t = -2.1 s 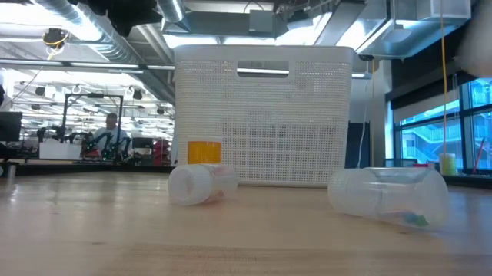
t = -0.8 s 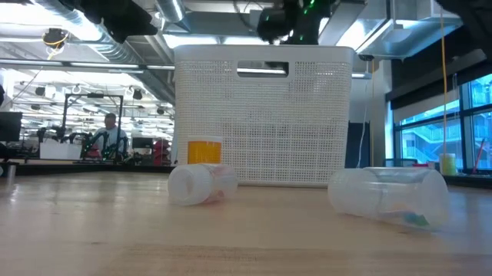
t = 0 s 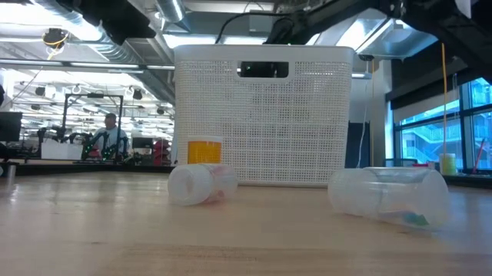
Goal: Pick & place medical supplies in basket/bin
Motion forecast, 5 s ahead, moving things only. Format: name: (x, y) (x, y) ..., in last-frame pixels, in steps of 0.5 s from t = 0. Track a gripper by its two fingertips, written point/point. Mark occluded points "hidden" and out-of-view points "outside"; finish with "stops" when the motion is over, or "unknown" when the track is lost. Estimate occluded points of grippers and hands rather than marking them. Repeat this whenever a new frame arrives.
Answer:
translucent pill bottle: hidden hidden hidden hidden hidden hidden hidden hidden hidden (483, 90) (324, 2)
robot's right gripper: (292, 141)/(295, 142) (287, 142)/(292, 144) (291, 129)/(297, 132) (274, 56)/(282, 67) outside outside outside outside outside outside outside

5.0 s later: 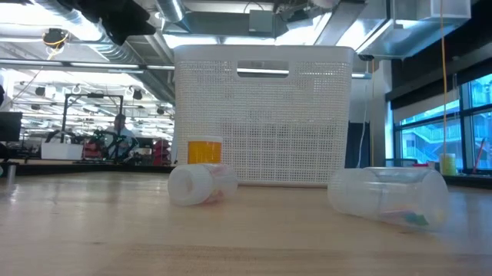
translucent pill bottle: (324, 2) (274, 40) hidden hidden hidden hidden hidden hidden hidden hidden hidden
robot's left gripper: (155, 32)/(149, 20) (148, 44)/(143, 31) (145, 49)/(139, 37) (145, 49)/(139, 37) (145, 49)/(139, 37) (145, 49)/(139, 37) (145, 48)/(140, 36) (145, 48)/(140, 36) (142, 44)/(134, 31) (135, 4)/outside outside
robot's right gripper: outside (274, 26)/(278, 32) (274, 105)/(278, 108) (274, 142)/(278, 143) (269, 148)/(274, 149) (275, 147)/(282, 149) (266, 108)/(276, 113) (265, 19)/(273, 33) outside outside (378, 12)/(390, 18)

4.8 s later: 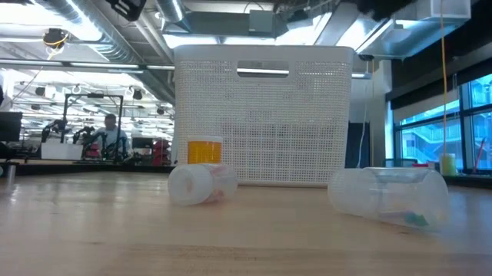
robot's left gripper: outside outside outside outside outside (219, 52)/(256, 21) (190, 99)/(235, 86) (193, 104)/(237, 94) (181, 135)/(229, 132) (181, 145)/(227, 146) (187, 147)/(234, 145)
robot's right gripper: outside/(373, 8) (390, 50)/(403, 50) (418, 64)/(417, 78) outside/(426, 20) (482, 8)/(428, 36) outside/(464, 36) outside/(471, 55) outside/(490, 68) stops

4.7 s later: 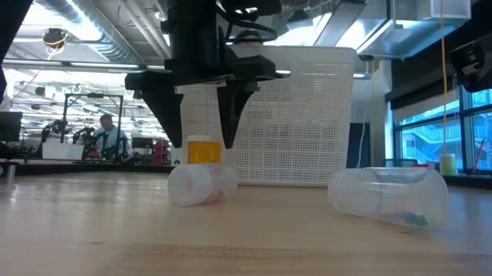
orange pill bottle with white cap: (204, 164) (204, 164) (204, 164) (205, 164) (209, 164) (211, 164) (238, 96) (251, 66) (261, 46) (271, 25) hidden
clear bottle with pink pills: (202, 184) (202, 184) (202, 184) (202, 184) (202, 184) (202, 184) (214, 187) (213, 189) (208, 192) stops
robot's left gripper: (180, 146)/(226, 147) (187, 147)/(235, 145) (188, 147)/(235, 145) (189, 147)/(233, 145) (193, 147)/(229, 145) (197, 147)/(225, 145) (212, 106)/(245, 91) outside outside (261, 23)/(270, 9) (256, 57)/(266, 47)
robot's right gripper: outside/(489, 68) outside/(489, 70) outside outside outside outside outside outside outside outside/(457, 58) (490, 37)/(437, 67)

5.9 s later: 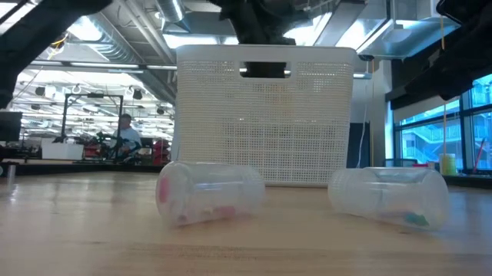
robot's left gripper: (273, 101)/(282, 96) (273, 127)/(282, 123) (270, 118)/(279, 114) (286, 106)/(295, 100) (294, 125)/(303, 119) (283, 108)/(292, 103) (267, 114)/(276, 110) (273, 127)/(283, 122) (286, 105)/(296, 99) (302, 110)/(311, 103) (300, 126)/(310, 120)
robot's right gripper: (433, 54)/(406, 79) (434, 54)/(406, 79) (434, 54)/(406, 80) (434, 55)/(407, 80) (434, 60)/(408, 84) (437, 65)/(410, 88) (437, 72)/(412, 95) (437, 73)/(412, 96) stops

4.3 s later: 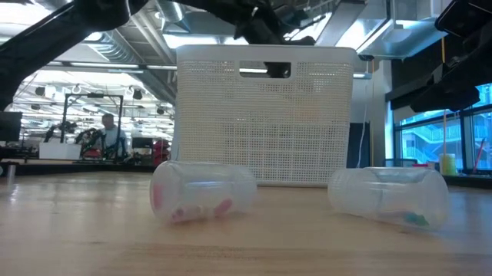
white mesh basket: (264, 115) (264, 115) (264, 115) (264, 115) (264, 115) (264, 115) (262, 115) (259, 115) (255, 115) stops
robot's left gripper: (301, 100)/(310, 92) (301, 118)/(311, 112) (300, 139)/(309, 134) (299, 140)/(310, 134) (301, 143)/(313, 135) (309, 120)/(323, 109) (325, 36)/(336, 15) outside outside outside outside
robot's right gripper: (438, 77)/(413, 98) (437, 76)/(413, 99) (437, 78)/(413, 100) (436, 77)/(414, 101) (436, 77)/(414, 101) (393, 68)/(385, 87) outside/(345, 22) (311, 15)/(316, 33) (306, 27)/(312, 41) (306, 25)/(312, 40) (309, 21)/(314, 37)

